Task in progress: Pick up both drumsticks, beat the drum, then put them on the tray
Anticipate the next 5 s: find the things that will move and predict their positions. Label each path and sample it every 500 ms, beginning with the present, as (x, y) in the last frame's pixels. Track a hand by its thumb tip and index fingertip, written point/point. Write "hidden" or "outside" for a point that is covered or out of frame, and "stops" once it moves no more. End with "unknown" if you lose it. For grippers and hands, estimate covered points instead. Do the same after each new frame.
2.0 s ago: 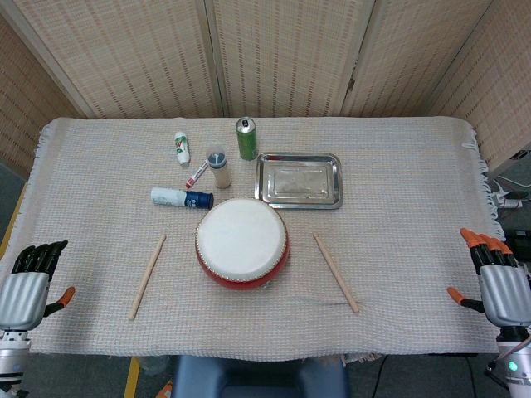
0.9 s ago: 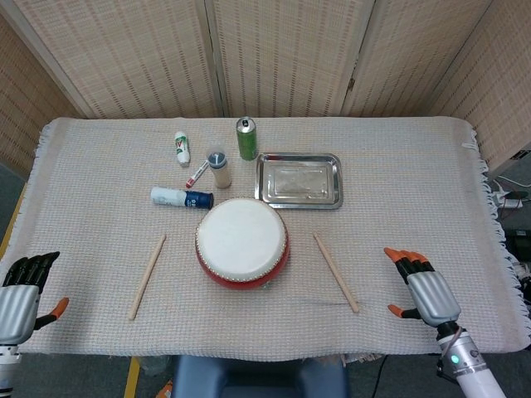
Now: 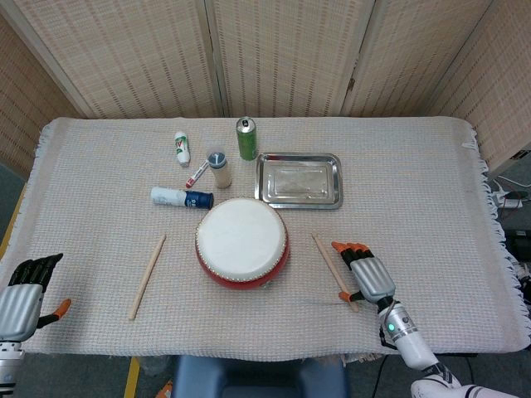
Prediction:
wooden drumstick: (335, 273) (344, 260) (344, 260) (342, 261) (336, 267) (338, 262) (345, 244) (351, 228) (364, 234) (373, 234) (372, 253)
right robot hand: (340, 294)/(333, 243) (362, 271)/(354, 231) (345, 263)/(339, 240) (334, 260)/(330, 241) (327, 266)/(323, 253) (327, 261)/(323, 249) (333, 245)/(330, 234) (352, 226)/(346, 223) (358, 233)/(350, 231) (347, 246)/(344, 241) (339, 254)/(346, 250)

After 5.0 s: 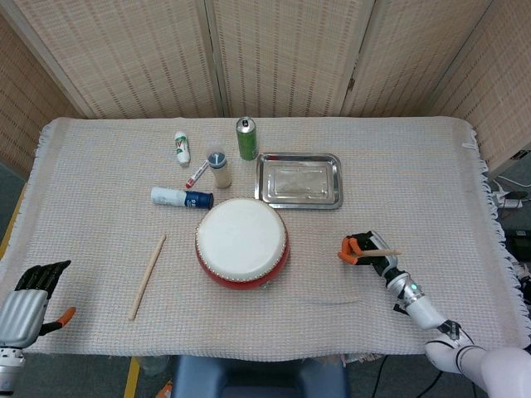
wooden drumstick: (372, 253) (362, 249) (345, 237) (342, 236) (356, 226) (367, 222) (376, 220) (382, 218) (386, 217) stops
left robot hand: (74, 308)/(70, 261) (73, 309)/(68, 262) (73, 307)/(69, 261) (84, 301)/(83, 255) (108, 291)/(110, 259) (132, 290)/(132, 264) (146, 292)/(144, 267) (148, 291)/(146, 274) (146, 287)/(143, 279) (139, 284)/(138, 273) (128, 285)/(131, 265)
right robot hand: (339, 254)/(346, 250) (330, 253)/(348, 251) (332, 241)/(346, 247) (339, 241)/(351, 245) (356, 231)/(368, 235) (363, 228)/(376, 232) (370, 226)/(384, 230) (374, 224)/(389, 229) (378, 222)/(392, 227) stops

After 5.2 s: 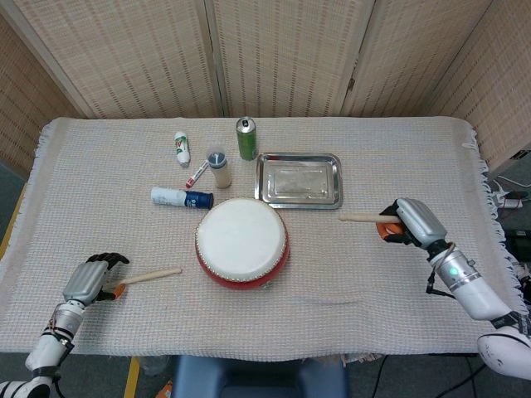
wooden drumstick: (387, 219) (394, 217) (398, 218) stops
wooden drumstick: (139, 279) (139, 279) (139, 280) (137, 281) (134, 274) (124, 260) (115, 259) (112, 264) (111, 269) (114, 273) (117, 278)
left robot hand: (124, 285)/(128, 262) (146, 285)/(150, 269) (149, 282)/(150, 272) (147, 283)/(147, 275) (143, 275)/(142, 266) (126, 258)/(131, 254) (115, 250)/(126, 252) (107, 247)/(122, 258) (102, 250)/(120, 266) (113, 262)/(127, 276) (127, 276)/(132, 284)
right robot hand: (377, 224)/(393, 229) (384, 222)/(399, 228) (386, 222)/(402, 228) stops

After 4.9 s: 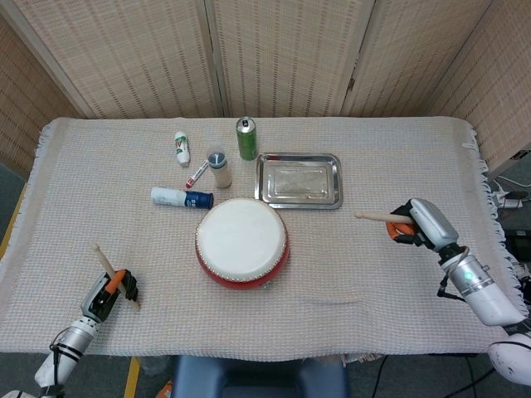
wooden drumstick: (401, 219) (401, 218) (400, 218) (398, 219) (383, 223) (352, 222) (317, 217) (306, 211) (298, 210) stops
wooden drumstick: (117, 277) (117, 280) (117, 281) (118, 278) (108, 266) (126, 255) (163, 246) (183, 246) (185, 243) (183, 235) (181, 235)
left robot hand: (124, 272)/(132, 284) (142, 290)/(134, 284) (144, 292)/(135, 287) (139, 288)/(131, 284) (128, 276)/(120, 271) (136, 261)/(130, 255) (157, 249)/(158, 239) (174, 248)/(177, 238) (177, 245)/(179, 235) (177, 236)/(179, 226) (178, 236)/(180, 224)
right robot hand: (387, 224)/(404, 230) (387, 223)/(404, 229) (387, 222)/(403, 228) (386, 223)/(402, 229) (376, 228)/(391, 233) (350, 227)/(361, 228) (319, 221)/(323, 218) (309, 215)/(311, 211) (301, 214)/(304, 209) stops

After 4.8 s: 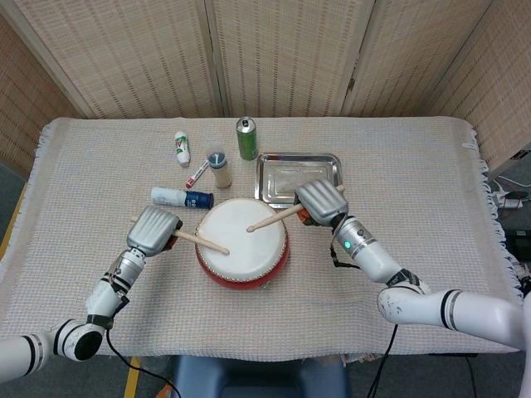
wooden drumstick: (296, 208) (296, 215) (300, 218) (299, 213) (302, 215) (299, 210) (306, 215) (303, 214) (298, 215) (295, 211) (300, 219)
wooden drumstick: (180, 235) (182, 235) (179, 230) (180, 228) (179, 224) (182, 228) (180, 228) (181, 229) (181, 229) (186, 234) (178, 229)
left robot hand: (177, 236)/(179, 225) (179, 235)/(182, 222) (176, 231)/(178, 217) (177, 230)/(177, 217) (177, 228)/(176, 214) (183, 233)/(181, 219) (180, 233)/(178, 218) (183, 233)/(181, 220) (181, 232)/(180, 219) (182, 236)/(181, 223) (177, 234)/(174, 220)
right robot hand: (299, 212)/(301, 207) (299, 219)/(300, 213) (303, 221)/(304, 216) (301, 217)/(303, 212) (304, 219)/(307, 214) (300, 214)/(306, 212) (308, 219)/(311, 215) (303, 219)/(309, 216) (299, 219)/(305, 216) (295, 216)/(302, 215) (301, 223)/(307, 221)

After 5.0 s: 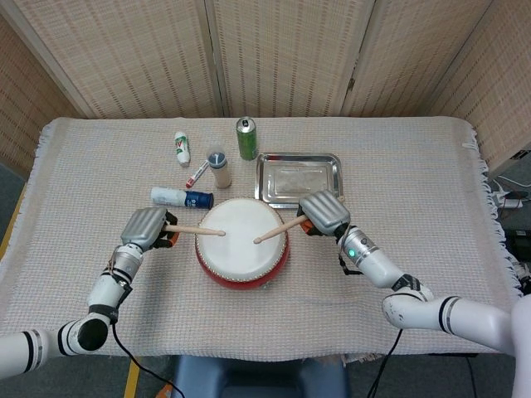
wooden drumstick: (300, 219) (299, 217) (306, 220) (306, 215) (306, 213) (313, 217) (322, 196) (319, 187) (314, 186) (310, 167) (309, 163)
wooden drumstick: (178, 229) (179, 226) (177, 219) (181, 223) (182, 225) (169, 215) (163, 222) (153, 222) (152, 222) (157, 223) (168, 226)
left robot hand: (177, 234)/(174, 220) (175, 228)/(175, 214) (174, 222)/(173, 207) (178, 226)/(178, 212) (178, 228)/(178, 214) (166, 220)/(164, 203) (160, 226)/(158, 209) (150, 227)/(148, 211) (148, 227)/(147, 211) (154, 227)/(151, 210) (163, 229)/(162, 213)
right robot hand: (301, 223)/(307, 221) (300, 221)/(304, 218) (307, 224)/(310, 220) (307, 219)/(312, 216) (308, 217)/(313, 215) (315, 221)/(318, 217) (322, 202)/(328, 200) (318, 192)/(321, 186) (311, 196)/(310, 175) (306, 196)/(300, 164) (297, 196)/(286, 165)

